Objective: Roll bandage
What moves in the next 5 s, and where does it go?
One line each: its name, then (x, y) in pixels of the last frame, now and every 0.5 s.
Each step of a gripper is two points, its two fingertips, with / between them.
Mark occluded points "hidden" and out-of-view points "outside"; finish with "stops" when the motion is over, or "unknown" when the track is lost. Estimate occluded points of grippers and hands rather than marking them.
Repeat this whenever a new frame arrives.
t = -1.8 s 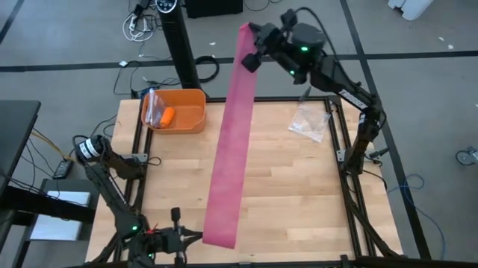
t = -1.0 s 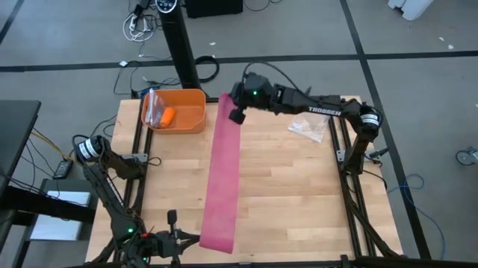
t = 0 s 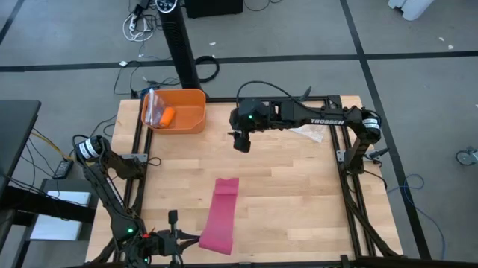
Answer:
pink bandage: (221, 218) (222, 210) (225, 207) (229, 208) (231, 191) (223, 170) (217, 164) (213, 156) (210, 152) (212, 161) (217, 170)
robot's left gripper: (202, 238)/(202, 239) (203, 225)/(203, 225) (215, 221)/(215, 221) (230, 221)/(230, 221) (224, 182)/(224, 182) (207, 157)/(207, 157) (198, 147)/(198, 147) (189, 133)/(189, 133) (186, 125)/(186, 125) (183, 122)/(183, 122) (187, 124)/(187, 124)
robot's right gripper: (229, 135)/(231, 122) (258, 150)/(259, 137) (257, 173)/(257, 162) (260, 195)/(258, 187) (260, 197)/(258, 187) (253, 192)/(252, 180) (240, 185)/(241, 175) (229, 187)/(227, 177) (223, 183)/(223, 180) (229, 214)/(229, 214) (241, 226)/(241, 226)

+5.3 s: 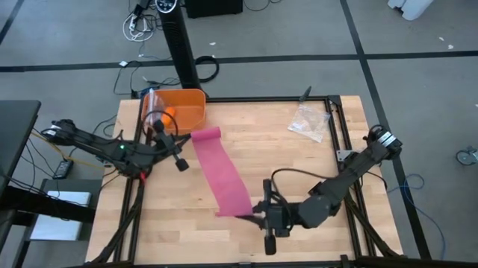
pink bandage: (221, 173) (224, 156) (226, 141) (227, 141) (228, 151) (229, 165) (230, 178) (229, 187) (228, 196) (224, 192) (219, 171)
robot's left gripper: (193, 134)/(193, 134) (206, 151)/(206, 151) (212, 172)/(212, 173) (211, 191)/(211, 191) (210, 198)/(210, 198) (208, 199)/(208, 199) (208, 202)/(208, 202) (209, 203)/(209, 203) (208, 202)/(208, 202) (201, 180)/(201, 180) (196, 159)/(196, 159)
robot's right gripper: (235, 215)/(235, 215) (230, 159)/(230, 159) (225, 105)/(225, 105) (224, 77)/(224, 77) (229, 96)/(230, 96) (231, 124)/(233, 121) (228, 139)/(232, 132) (226, 150)/(232, 145) (239, 155)/(243, 146) (250, 177)/(250, 164) (248, 186)/(247, 176)

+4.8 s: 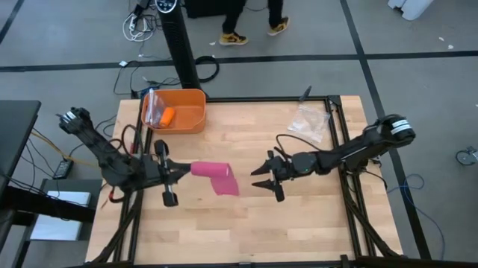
pink bandage: (219, 176) (219, 162) (217, 161) (218, 163) (219, 163) (219, 159) (219, 159) (219, 162) (222, 166) (221, 170) (220, 164)
robot's left gripper: (196, 165)/(196, 165) (196, 152)/(196, 152) (197, 152)/(197, 152) (197, 153)/(197, 153) (197, 151)/(197, 151) (198, 149)/(198, 149) (198, 148)/(198, 148) (198, 148)/(198, 148) (196, 141)/(196, 141) (197, 142)/(197, 142) (202, 158)/(202, 158)
robot's right gripper: (252, 185)/(250, 175) (241, 186)/(240, 174) (237, 181)/(236, 169) (241, 183)/(241, 171) (239, 185)/(238, 173) (238, 182)/(239, 169) (237, 181)/(237, 169) (230, 181)/(231, 175) (235, 202)/(235, 202) (230, 214)/(230, 214) (219, 171)/(219, 171)

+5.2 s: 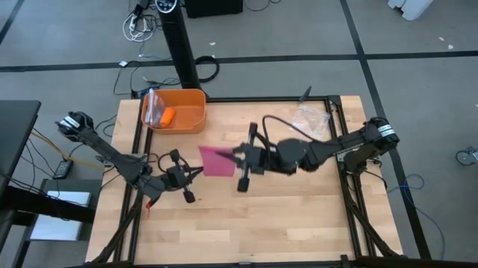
pink bandage: (220, 161) (220, 167) (221, 173) (220, 192) (217, 196) (222, 189) (227, 180) (228, 172) (227, 166) (221, 163) (217, 166)
robot's left gripper: (206, 168)/(206, 168) (207, 183)/(207, 183) (202, 191)/(202, 191) (202, 190)/(202, 190) (201, 188)/(201, 188) (207, 183)/(207, 183) (211, 176)/(211, 176) (207, 160)/(207, 160) (208, 142)/(208, 142) (205, 150)/(205, 150) (204, 164)/(205, 164)
robot's right gripper: (216, 151)/(216, 151) (218, 122)/(218, 122) (221, 140)/(222, 139) (221, 163)/(225, 151) (243, 166)/(245, 149) (246, 197)/(245, 183) (234, 196)/(235, 184) (235, 190)/(235, 190) (232, 200)/(232, 200) (218, 189)/(218, 189) (207, 154)/(207, 154)

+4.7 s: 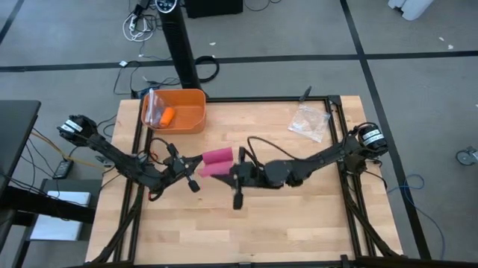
pink bandage: (217, 162) (216, 169) (215, 176) (215, 176) (214, 172) (214, 168) (214, 168) (214, 168) (214, 169) (216, 170) (219, 164)
robot's left gripper: (205, 156)/(205, 156) (204, 168)/(204, 168) (203, 173)/(203, 173) (201, 175)/(201, 175) (199, 171)/(199, 171) (199, 166)/(199, 167) (199, 166)/(199, 166) (199, 165)/(199, 165) (200, 167)/(200, 167) (202, 167)/(202, 167) (205, 162)/(205, 162)
robot's right gripper: (211, 174)/(211, 174) (208, 148)/(209, 148) (210, 160)/(213, 153) (228, 155)/(233, 140) (236, 179)/(237, 166) (228, 177)/(229, 164) (229, 179)/(230, 165) (231, 182)/(232, 168) (233, 188)/(233, 172) (232, 183)/(234, 167) (229, 177)/(231, 162)

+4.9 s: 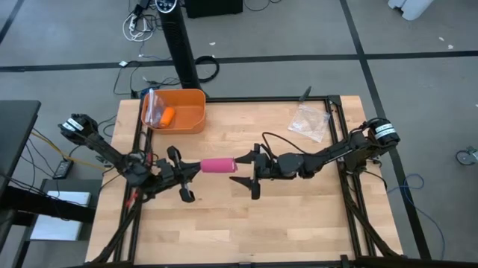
pink bandage: (219, 165) (220, 160) (221, 156) (223, 153) (226, 161) (231, 174) (222, 180) (218, 185) (228, 190) (234, 193) (235, 193)
robot's left gripper: (205, 163)/(205, 163) (207, 156)/(207, 156) (205, 147)/(205, 147) (212, 154)/(212, 154) (217, 166)/(217, 166) (219, 172)/(219, 172) (223, 182)/(223, 182) (213, 179)/(213, 180) (214, 186)/(214, 186) (229, 189)/(229, 189) (235, 192)/(235, 192)
robot's right gripper: (230, 178)/(231, 162) (229, 167)/(230, 160) (230, 167)/(230, 167) (228, 158)/(228, 158) (228, 162)/(229, 158) (233, 179)/(235, 172) (237, 186)/(239, 179) (238, 187)/(239, 181) (240, 191)/(240, 188) (243, 197)/(242, 190) (244, 199)/(243, 194)

